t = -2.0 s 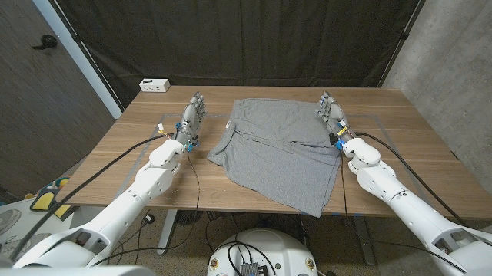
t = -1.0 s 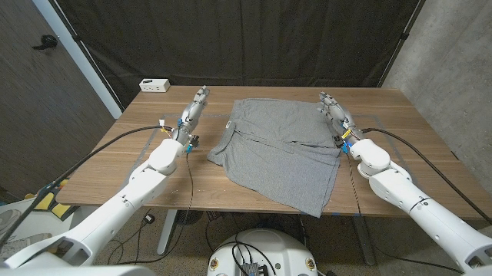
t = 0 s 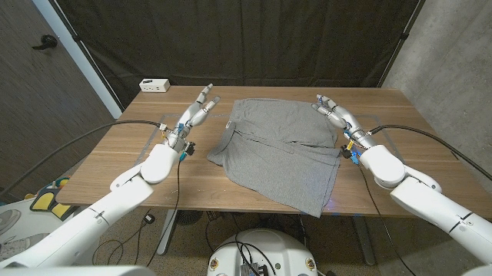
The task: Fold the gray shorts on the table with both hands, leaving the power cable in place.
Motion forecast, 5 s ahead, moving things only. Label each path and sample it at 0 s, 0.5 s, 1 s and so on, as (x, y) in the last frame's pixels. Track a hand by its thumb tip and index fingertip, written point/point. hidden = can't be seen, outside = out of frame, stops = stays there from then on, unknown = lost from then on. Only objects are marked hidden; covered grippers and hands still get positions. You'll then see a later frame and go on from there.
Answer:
left five-fingered robot hand: (218, 98)/(211, 84) (222, 106)/(215, 88) (226, 113)/(218, 93) (230, 120)/(220, 99) (229, 129)/(219, 105) (224, 140)/(216, 113) (221, 147)/(212, 120) (216, 152)/(208, 125) (212, 157)/(205, 131) (209, 161)/(204, 135) (206, 166)/(203, 139)
right five-fingered robot hand: (312, 105)/(317, 95) (309, 114)/(315, 101) (307, 123)/(313, 107) (305, 133)/(311, 115) (304, 143)/(310, 124) (301, 152)/(305, 133) (298, 161)/(299, 142) (296, 168)/(301, 150) (297, 177)/(302, 158) (300, 187)/(304, 168) (302, 198)/(305, 176)

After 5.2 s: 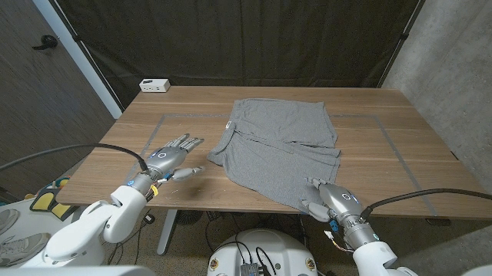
left five-fingered robot hand: (204, 168)/(204, 140) (202, 168)/(205, 139) (199, 169)/(207, 138) (200, 167)/(209, 139) (203, 165)/(212, 143) (206, 162)/(216, 146) (210, 159)/(218, 148) (214, 156)/(219, 149) (216, 154)/(220, 147) (214, 143)/(218, 137) (210, 135)/(214, 128)
right five-fingered robot hand: (302, 202)/(306, 179) (303, 205)/(306, 183) (303, 209)/(306, 187) (304, 211)/(305, 190) (303, 211)/(304, 191) (303, 211)/(303, 193) (302, 211)/(303, 195) (301, 210)/(302, 199) (309, 195)/(307, 188) (311, 186)/(307, 179) (311, 181)/(306, 173)

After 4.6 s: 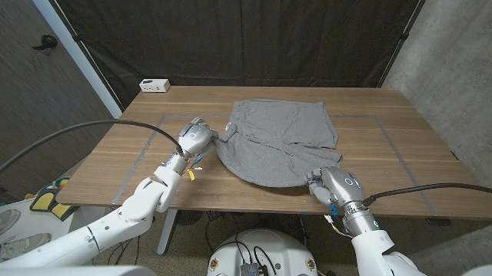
gray shorts: (278, 143) (277, 140) (274, 137) (273, 135) (272, 132) (271, 129) (271, 126) (270, 123) (268, 119) (266, 115) (265, 113)
left five-fingered robot hand: (214, 141)/(218, 135) (209, 133)/(213, 126) (204, 125)/(208, 119) (201, 117)/(204, 111) (197, 110)/(201, 104) (197, 101)/(201, 95) (200, 93)/(204, 87) (201, 87)/(204, 80) (199, 85)/(202, 78) (198, 82)/(202, 76) (200, 80)/(203, 74)
right five-fingered robot hand: (311, 184)/(307, 177) (311, 180)/(305, 172) (314, 168)/(311, 160) (317, 155)/(313, 147) (319, 143)/(316, 135) (320, 131)/(317, 123) (320, 120)/(316, 111) (317, 110)/(314, 102) (317, 101)/(314, 93) (316, 93)/(313, 86) (316, 88)/(313, 82)

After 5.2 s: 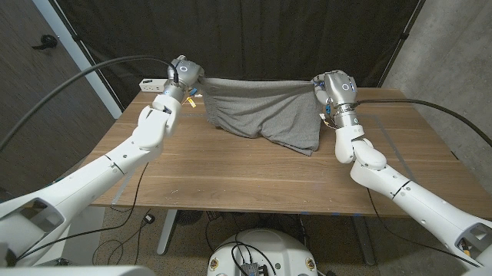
left five-fingered robot hand: (201, 80)/(204, 74) (202, 79)/(205, 73) (203, 80)/(206, 75) (204, 83)/(207, 77) (204, 87)/(207, 81) (204, 92)/(207, 86) (207, 95)/(208, 88) (209, 99)/(210, 90) (213, 100)/(211, 90) (217, 99)/(212, 85) (223, 98)/(214, 83)
right five-fingered robot hand: (315, 87)/(313, 81) (314, 85)/(311, 79) (311, 84)/(308, 78) (307, 86)/(305, 80) (303, 89)/(300, 83) (298, 92)/(295, 86) (297, 95)/(294, 87) (297, 97)/(294, 87) (297, 98)/(295, 87) (295, 95)/(295, 84) (292, 96)/(295, 86)

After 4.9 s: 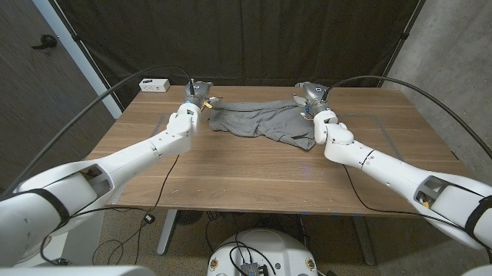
left five-fingered robot hand: (222, 97)/(214, 84) (226, 100)/(214, 83) (224, 108)/(213, 87) (218, 117)/(216, 93) (219, 125)/(217, 99) (218, 128)/(220, 106) (219, 127)/(223, 110) (220, 125)/(226, 113) (223, 122)/(227, 114) (225, 117)/(228, 110) (227, 113)/(231, 105)
right five-fingered robot hand: (293, 95)/(295, 85) (291, 99)/(294, 89) (288, 107)/(291, 96) (286, 114)/(289, 104) (284, 122)/(288, 110) (282, 128)/(286, 117) (282, 133)/(285, 122) (281, 136)/(284, 126) stops

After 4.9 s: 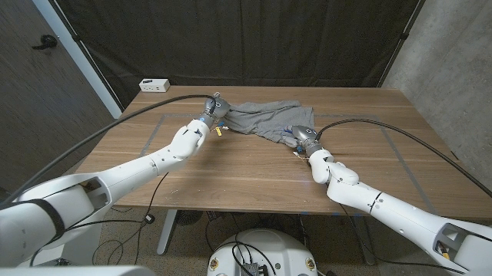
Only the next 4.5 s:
gray shorts: (269, 120) (271, 120) (272, 119) (274, 118) (275, 117) (276, 117) (278, 116) (279, 115) stops
left five-fingered robot hand: (227, 114)/(230, 107) (230, 110)/(234, 101) (234, 103)/(239, 94) (238, 99)/(244, 88) (244, 94)/(251, 86) (253, 93)/(260, 85) (262, 93)/(269, 84) (271, 93)/(279, 84) (281, 94)/(289, 85) (288, 98)/(296, 89)
right five-fingered robot hand: (281, 137)/(284, 129) (281, 136)/(283, 129) (280, 136)/(281, 128) (279, 135)/(280, 127) (278, 135)/(279, 126) (278, 136)/(278, 126) (276, 136)/(276, 127) (275, 137)/(274, 128) (273, 137)/(270, 127) (272, 136)/(269, 127)

